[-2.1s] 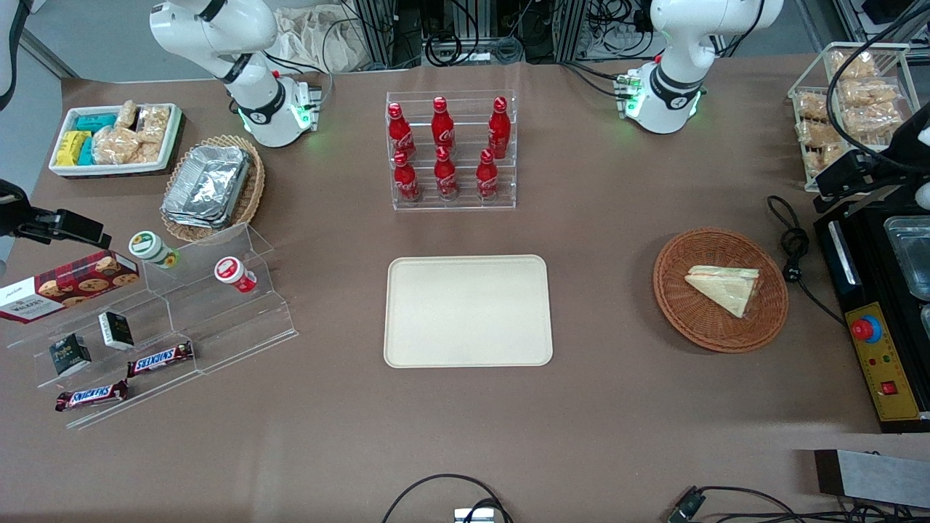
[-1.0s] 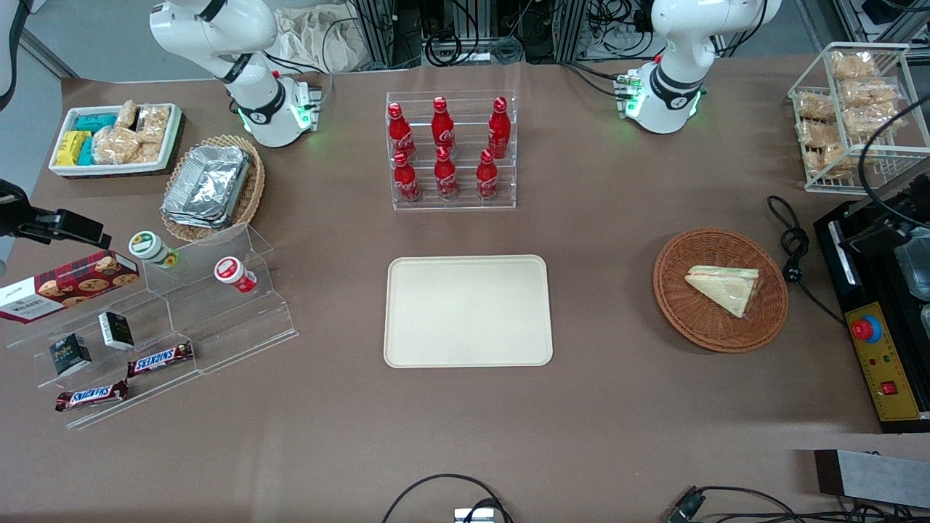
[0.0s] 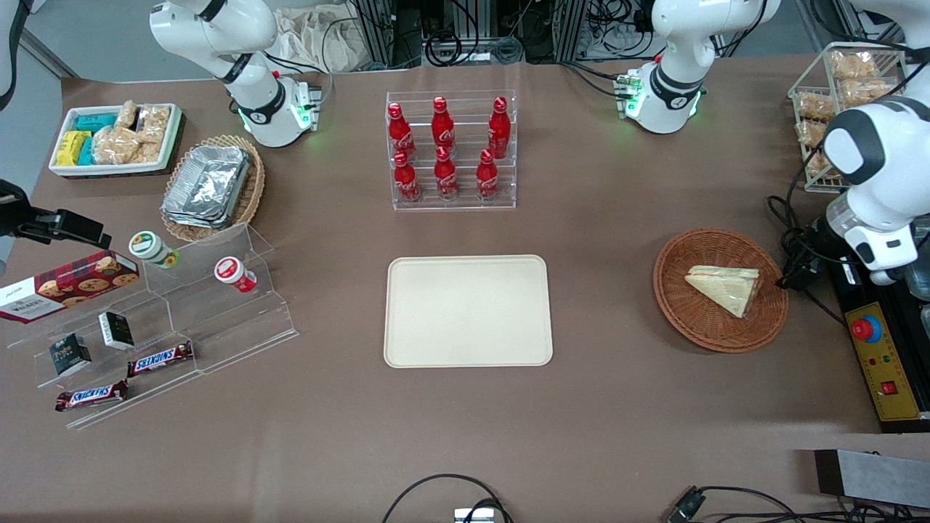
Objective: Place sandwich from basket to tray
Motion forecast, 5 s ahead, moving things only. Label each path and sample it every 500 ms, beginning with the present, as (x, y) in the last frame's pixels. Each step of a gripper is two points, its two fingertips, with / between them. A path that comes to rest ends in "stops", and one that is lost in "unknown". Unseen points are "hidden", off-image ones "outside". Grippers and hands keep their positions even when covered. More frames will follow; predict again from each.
wrapped triangular sandwich: (727, 288) (727, 288) (727, 288) (727, 288) (719, 292) (715, 291) (727, 272) (696, 270) (660, 270) (620, 277) (569, 300)
gripper: (781, 285)/(793, 251) (762, 293)/(774, 260) (747, 301)/(758, 269) (740, 305)/(750, 273) (726, 301)/(734, 283) (724, 295)/(728, 288) (736, 276)/(742, 269) (732, 253)/(740, 248) (671, 257)/(680, 254) (616, 274)/(624, 272) (563, 296)/(570, 295)

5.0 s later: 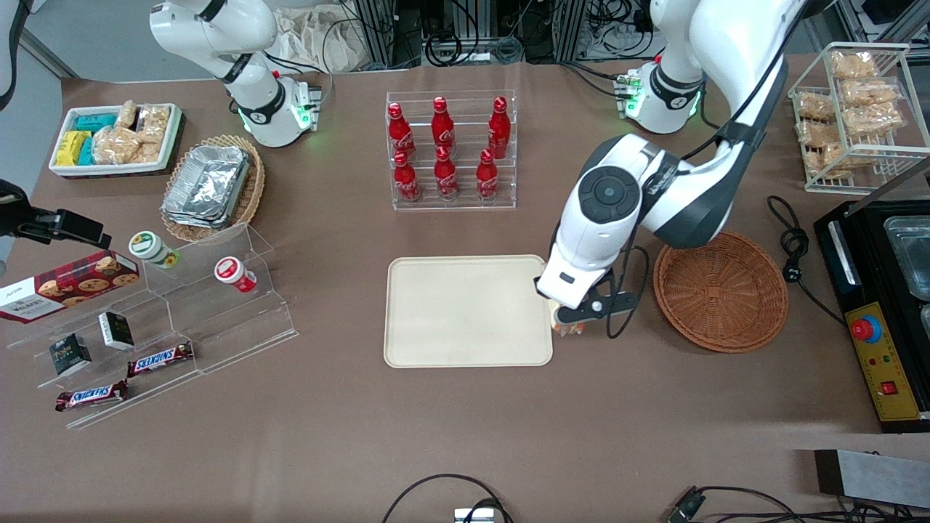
wrapped triangular sandwich: (567, 301) (531, 294) hidden hidden hidden hidden hidden hidden (510, 296) stops
gripper: (561, 297)/(568, 296) (527, 292)/(535, 291) (509, 294)/(516, 293) (504, 296)/(511, 296) (505, 297)/(512, 297) (498, 298)/(522, 298) (491, 298)/(530, 297) (491, 303)/(530, 302) (505, 299)/(548, 293) (579, 306)/(627, 290) (668, 311)/(718, 288)

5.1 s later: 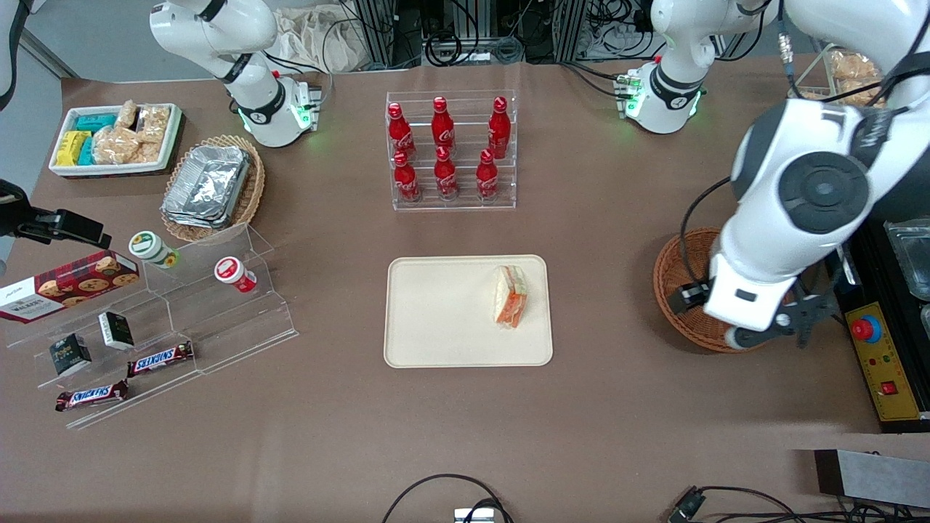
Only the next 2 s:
gripper: (686, 307)/(738, 285) (766, 271)/(824, 259) (795, 226)/(858, 220) (801, 199)/(866, 194) (800, 183)/(869, 185)

